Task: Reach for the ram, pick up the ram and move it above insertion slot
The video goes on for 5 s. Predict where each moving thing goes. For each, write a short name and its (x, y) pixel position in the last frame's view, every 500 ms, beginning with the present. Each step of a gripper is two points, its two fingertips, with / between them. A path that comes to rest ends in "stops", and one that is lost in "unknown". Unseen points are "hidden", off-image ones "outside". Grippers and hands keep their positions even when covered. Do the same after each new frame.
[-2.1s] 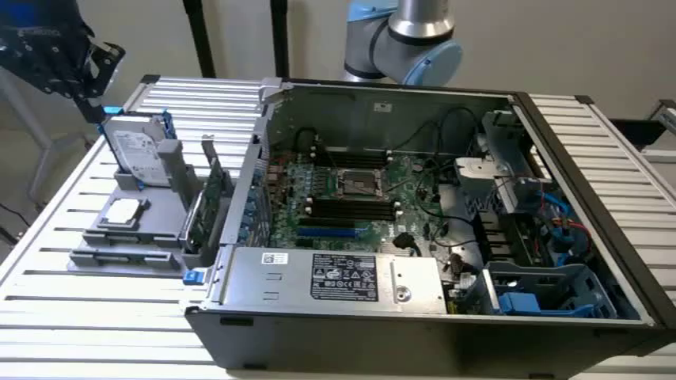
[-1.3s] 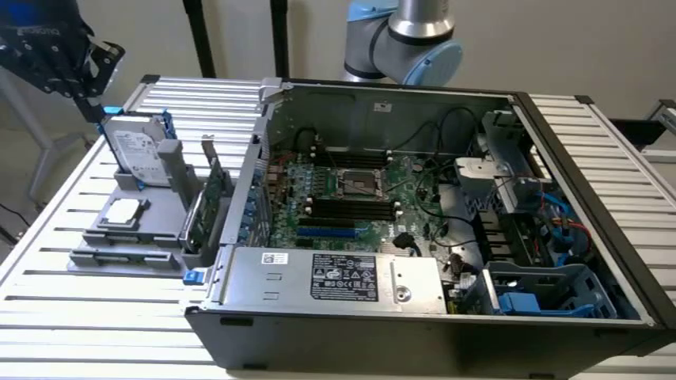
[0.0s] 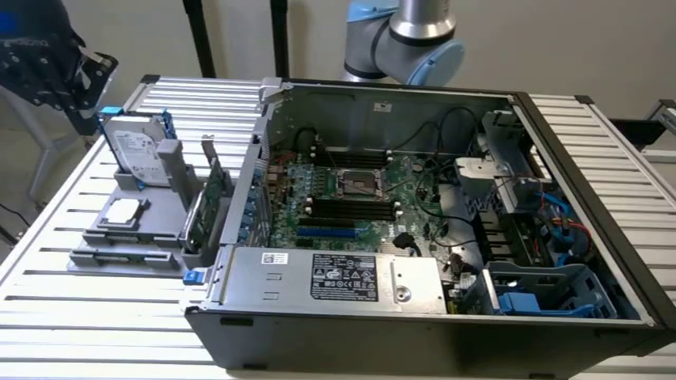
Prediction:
gripper: (94, 129)/(93, 129) (89, 141)/(89, 141) (88, 151)/(88, 151) (87, 153)/(87, 153) (87, 154)/(86, 154) (87, 155)/(86, 155) (87, 156)/(86, 156) (87, 158)/(87, 158) stops

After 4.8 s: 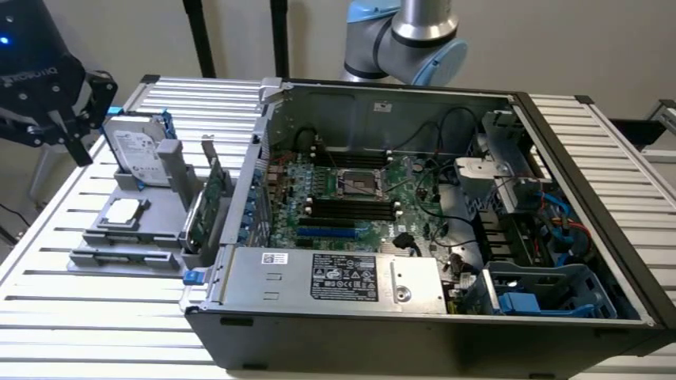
gripper: (88, 162)/(87, 162) (88, 163)/(88, 164) (89, 165)/(88, 165) (89, 167)/(88, 167) (89, 169)/(89, 169) (90, 170)/(90, 171) (91, 172)/(90, 172) (91, 174)/(91, 174) stops

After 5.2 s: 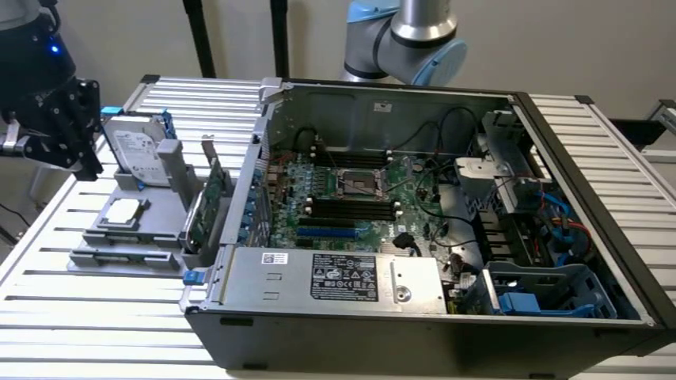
gripper: (95, 177)/(94, 178) (99, 172)/(90, 184) (103, 174)/(92, 190) (106, 179)/(95, 195) (109, 185)/(98, 200) (111, 190)/(101, 206) (114, 194)/(104, 210) (117, 199)/(107, 215) (120, 204)/(110, 220) (122, 208)/(113, 224) (124, 213)/(116, 229)

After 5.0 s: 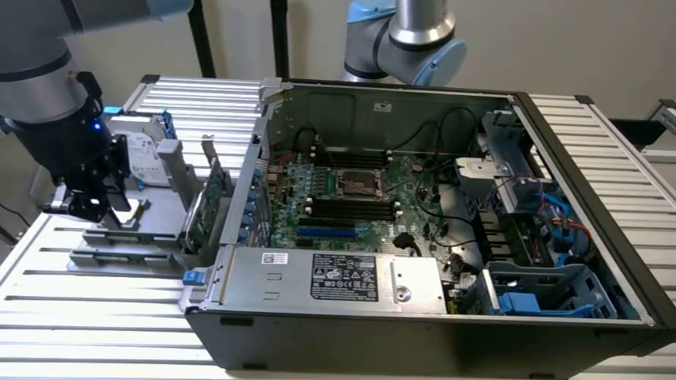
gripper: (124, 213)/(116, 229) (126, 218)/(118, 234) (127, 225)/(119, 241) (128, 232)/(120, 248) (130, 236)/(122, 253) (131, 241)/(123, 257) (131, 245)/(123, 261) (132, 247)/(124, 263) stops

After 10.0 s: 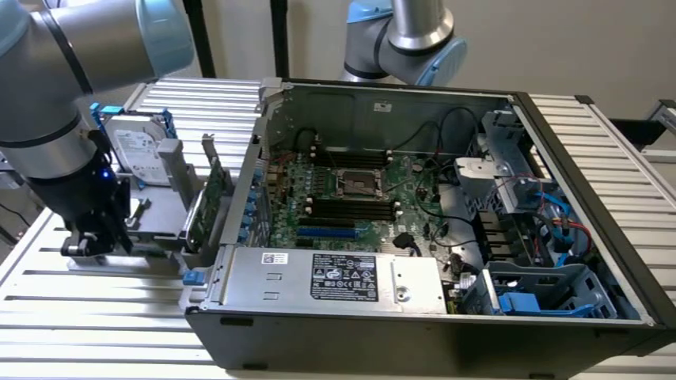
green RAM stick: (118, 250) (119, 242) (119, 234) (119, 226) (119, 218) (122, 207) (126, 194) (132, 182) (141, 171) (159, 169) (175, 169)
gripper: (125, 253)/(124, 255) (123, 250)/(122, 252) (119, 241)/(118, 243) (121, 231)/(120, 233) (126, 220)/(125, 223) (132, 209)/(131, 211) (138, 197)/(137, 199) (144, 183)/(143, 185) (155, 170)/(154, 173) (175, 168)/(174, 170) (196, 168)/(196, 170)

